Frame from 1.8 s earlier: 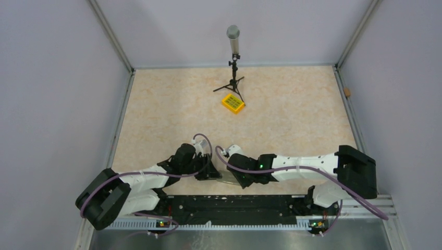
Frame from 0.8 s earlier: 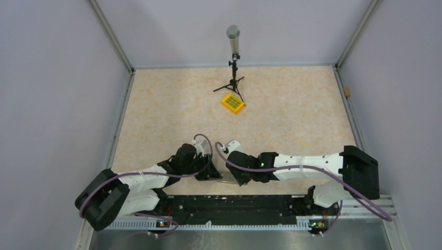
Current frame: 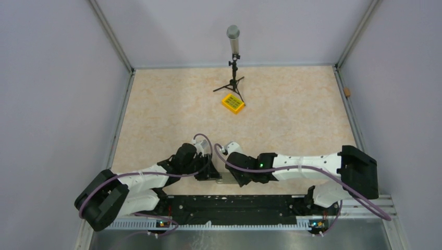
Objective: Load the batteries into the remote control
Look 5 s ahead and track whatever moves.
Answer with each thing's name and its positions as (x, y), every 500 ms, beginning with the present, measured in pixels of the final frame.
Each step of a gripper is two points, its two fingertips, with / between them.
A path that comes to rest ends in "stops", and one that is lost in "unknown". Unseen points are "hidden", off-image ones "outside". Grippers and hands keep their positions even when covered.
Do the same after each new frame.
robot's left gripper: (218, 177)/(222, 177) (217, 177)/(221, 176) (217, 177)/(221, 176) (217, 176)/(221, 176) (217, 176)/(221, 176) (217, 176)/(221, 176) (215, 176)/(220, 175) (207, 168)/(215, 167) (197, 166)/(210, 164) stops
robot's right gripper: (237, 180)/(242, 176) (235, 181)/(242, 176) (236, 181)/(243, 176) (236, 181)/(243, 176) (238, 177)/(238, 177) (237, 176)/(237, 176) (236, 176)/(241, 173) (235, 178)/(245, 167) (235, 186)/(244, 173) (234, 186)/(242, 172) (237, 182)/(240, 178)

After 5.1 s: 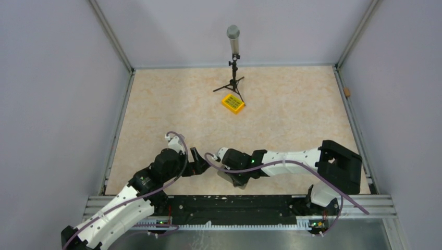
white remote control: (233, 177) (233, 177) (229, 170) (223, 162) (220, 163) (218, 163) (219, 164) (224, 163) (228, 165) (230, 170) (232, 171)
robot's left gripper: (195, 166)/(210, 164) (201, 165)/(214, 163) (212, 160)/(220, 159) (218, 155)/(220, 157) (218, 154)/(218, 159) (218, 154)/(217, 158) (219, 155)/(219, 158) (223, 152)/(226, 152) (228, 159)/(235, 158) (228, 166)/(236, 165) (227, 163)/(244, 161)
robot's right gripper: (237, 181)/(239, 178) (236, 184)/(242, 178) (232, 175)/(237, 171) (224, 170)/(227, 166) (219, 171)/(220, 168) (219, 172)/(220, 169) (220, 173)/(222, 169) (234, 164)/(242, 158) (252, 158)/(265, 153) (255, 156)/(268, 151) (255, 156)/(269, 151)

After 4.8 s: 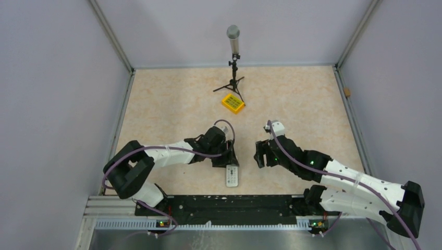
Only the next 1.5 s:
robot's left gripper: (228, 166)/(238, 164) (226, 159)/(242, 157) (214, 149)/(231, 150) (194, 141)/(212, 145)
robot's right gripper: (255, 156)/(269, 151) (255, 156)/(268, 151) (255, 152)/(269, 147) (256, 143)/(271, 140)

